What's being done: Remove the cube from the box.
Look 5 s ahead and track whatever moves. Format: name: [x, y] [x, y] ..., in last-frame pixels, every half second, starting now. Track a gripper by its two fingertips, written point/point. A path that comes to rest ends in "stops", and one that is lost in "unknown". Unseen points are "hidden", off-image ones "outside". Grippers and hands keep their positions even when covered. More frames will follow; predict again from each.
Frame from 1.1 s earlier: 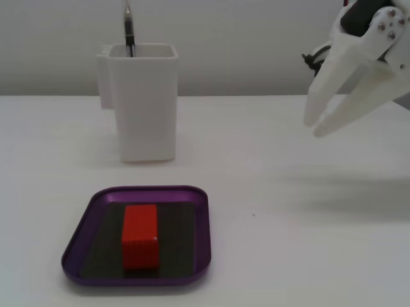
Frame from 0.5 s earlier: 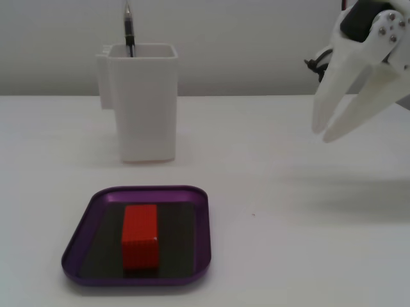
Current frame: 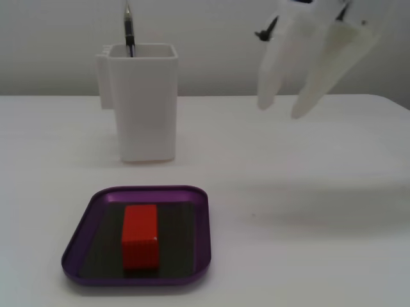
red block: [140, 237] [140, 237] [140, 237] [151, 231] [190, 198] [242, 147] [298, 172] [298, 200] [290, 204] stops
white robot gripper: [263, 108]/[294, 117] [137, 122]/[203, 133] [105, 224]/[174, 226] [122, 243]/[177, 241] [167, 212]/[211, 209] [220, 161]/[261, 160] [276, 185]/[318, 179] [278, 205]/[325, 201] [286, 179]/[330, 185] [308, 136]/[346, 156] [327, 136]/[356, 159]

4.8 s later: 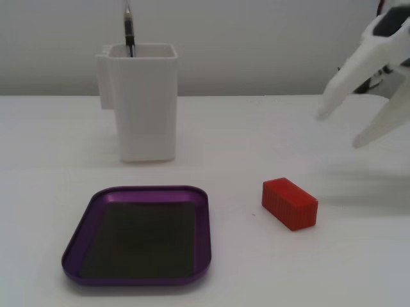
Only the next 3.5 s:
white robot gripper: [320, 119]/[356, 146] [338, 161]/[356, 177] [345, 178]/[356, 189] stops

